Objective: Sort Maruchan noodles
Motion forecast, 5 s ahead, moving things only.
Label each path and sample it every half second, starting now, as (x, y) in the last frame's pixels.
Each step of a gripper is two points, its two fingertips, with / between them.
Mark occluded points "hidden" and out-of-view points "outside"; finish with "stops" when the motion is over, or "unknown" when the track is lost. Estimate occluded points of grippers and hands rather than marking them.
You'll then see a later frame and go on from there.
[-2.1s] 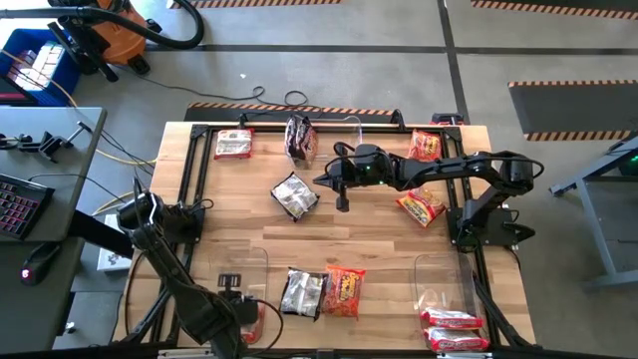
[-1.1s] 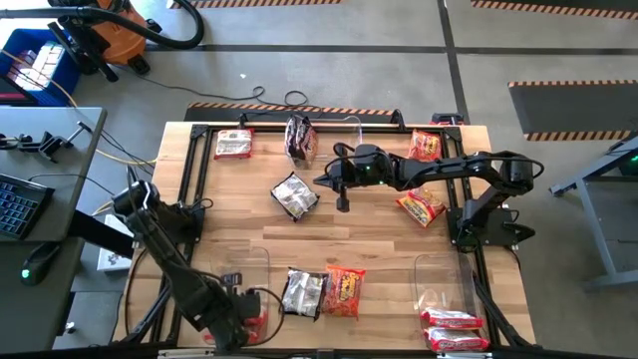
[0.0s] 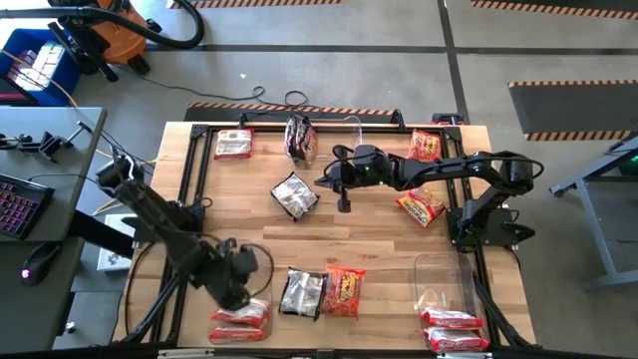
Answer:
red and white ramen packet: (233, 144) (233, 144) (233, 144) (233, 144) hidden hidden hidden (237, 147) (248, 157) (258, 167) (285, 181)
robot's left gripper: (250, 276)/(250, 276) (270, 252)/(270, 253) (268, 242)/(268, 242) (254, 165)/(255, 166) (243, 150)/(248, 155) (244, 153)/(252, 159) (247, 153)/(254, 159) (244, 155)/(244, 155) (243, 155)/(243, 155) (250, 160)/(250, 160) (277, 176)/(277, 176)
robot's right gripper: (315, 183)/(315, 183) (317, 179)/(317, 179) (317, 179)/(317, 179) (321, 185)/(321, 185) (323, 186)/(323, 186) (323, 191)/(323, 191) (323, 191)/(323, 191) (323, 192)/(323, 192) (323, 192)/(323, 192) (324, 194)/(324, 193) (312, 190)/(311, 175)

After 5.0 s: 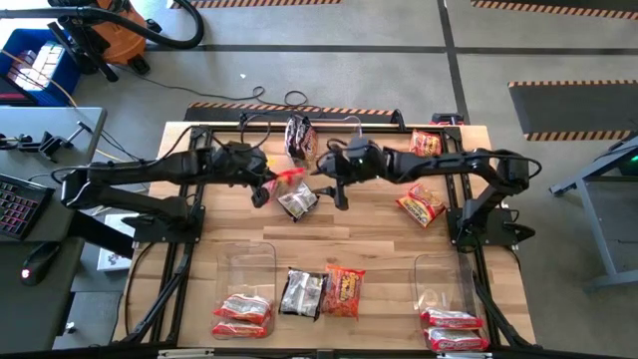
red and white ramen packet: (285, 181) (297, 190) (299, 193) (309, 189) (332, 175) (345, 173) (347, 175) (347, 175) (345, 179) (343, 184) (341, 187)
robot's left gripper: (277, 176)/(277, 176) (294, 187)/(294, 187) (297, 186)/(297, 186) (281, 177)/(281, 179) (275, 179)/(276, 181) (312, 171)/(313, 183) (332, 173)/(332, 187) (336, 178)/(336, 184) (333, 190)/(333, 191) stops
robot's right gripper: (312, 190)/(311, 175) (303, 193)/(300, 177) (303, 202)/(300, 190) (311, 191)/(310, 187) (336, 178)/(336, 173) (350, 175)/(350, 169) (350, 180)/(350, 174) (350, 182)/(349, 174) (370, 170)/(372, 153) (349, 188)/(350, 171) (342, 201)/(341, 184)

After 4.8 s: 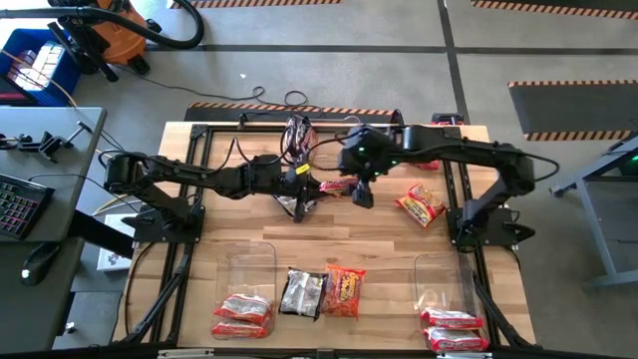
red and white ramen packet: (342, 187) (340, 187) (348, 192) (373, 231) (400, 266) (437, 285) (444, 291) (446, 296) (446, 300) stops
robot's right gripper: (342, 195)/(342, 178) (341, 197)/(341, 188) (358, 198)/(357, 193) (376, 235)/(375, 230) (412, 271)/(411, 266) (443, 291)/(443, 285) (453, 300)/(453, 295) (452, 302)/(452, 297) (454, 307)/(454, 296) (460, 315)/(460, 301) (454, 329)/(454, 318)

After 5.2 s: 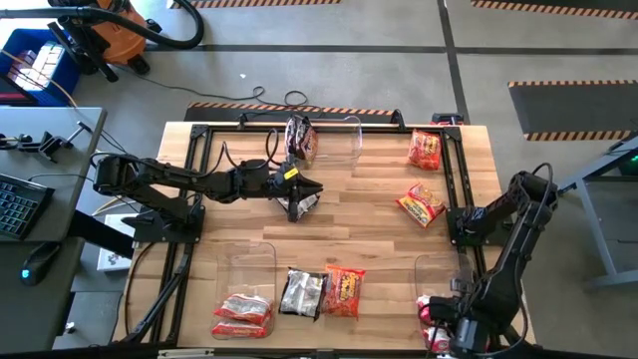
orange Cheetos bag: (343, 291) (343, 291) (343, 291) (343, 291) (343, 291) (343, 292) (343, 294) (345, 293) (346, 273) (343, 249) (344, 227)
robot's left gripper: (323, 187)/(323, 189) (322, 192)/(322, 194) (320, 215)/(319, 217) (325, 242)/(324, 248) (345, 263)/(343, 272) (351, 267)/(350, 277) (351, 269)/(349, 279) (354, 276)/(353, 276) (351, 255)/(351, 255) (348, 231)/(348, 231) (348, 212)/(348, 212)
robot's right gripper: (452, 330)/(452, 321) (414, 290)/(414, 289) (369, 271)/(369, 271) (356, 265)/(356, 265) (362, 269)/(362, 269) (364, 268)/(364, 268) (364, 267)/(364, 267) (362, 263)/(362, 263) (363, 250)/(363, 250) (369, 226)/(369, 225) (365, 230)/(369, 220)

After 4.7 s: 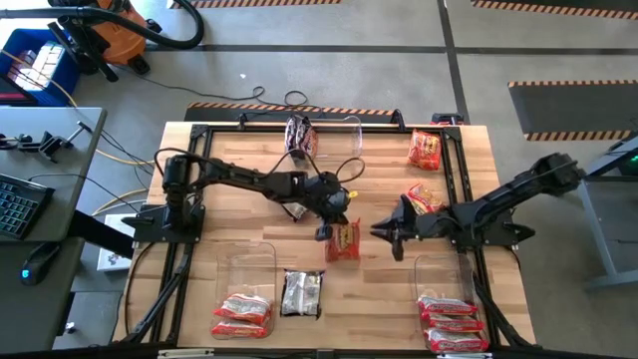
orange Cheetos bag: (342, 240) (345, 218) (346, 212) (342, 207) (339, 201) (335, 195) (341, 196) (336, 200) (326, 220) (324, 225) (326, 226)
robot's left gripper: (347, 223)/(347, 223) (349, 207)/(349, 207) (349, 203)/(349, 203) (343, 198)/(343, 198) (333, 196)/(333, 196) (334, 203)/(334, 203) (331, 198)/(331, 198) (326, 198)/(326, 198) (320, 203)/(321, 207) (317, 205)/(320, 214) (324, 208)/(327, 215)
robot's right gripper: (370, 232)/(371, 228) (359, 232)/(363, 220) (343, 236)/(345, 224) (340, 228)/(340, 225) (340, 228)/(340, 228) (339, 226)/(340, 221) (334, 226)/(338, 214) (329, 206)/(330, 206) (326, 243)/(326, 242) stops

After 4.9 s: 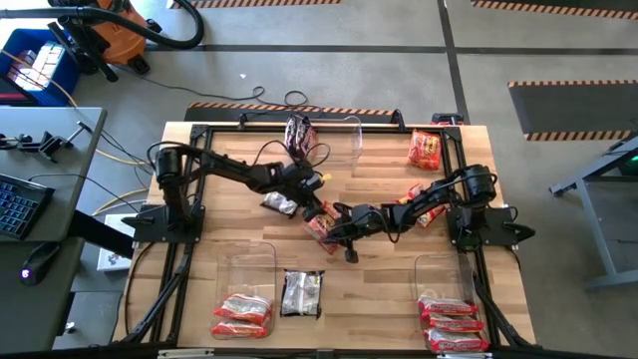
orange Cheetos bag: (325, 226) (329, 226) (333, 225) (334, 209) (335, 188) (333, 187) (330, 186) (327, 177) (328, 176) (327, 185) (321, 204)
robot's left gripper: (321, 205)/(325, 213) (329, 214)/(330, 218) (333, 211)/(333, 211) (330, 190)/(330, 190) (331, 173)/(331, 173) (331, 172)/(331, 172) (322, 175)/(322, 175) (314, 165)/(314, 165) (313, 163)/(313, 163) (307, 170)/(308, 175) (306, 193)/(306, 206)
robot's right gripper: (326, 243)/(326, 243) (326, 243)/(326, 243) (337, 233)/(337, 233) (368, 207)/(368, 204) (356, 207)/(357, 191) (360, 203)/(362, 187) (364, 199)/(366, 184) (338, 191)/(338, 177) (328, 189)/(328, 178) (328, 192)/(328, 187) (325, 214)/(325, 208)

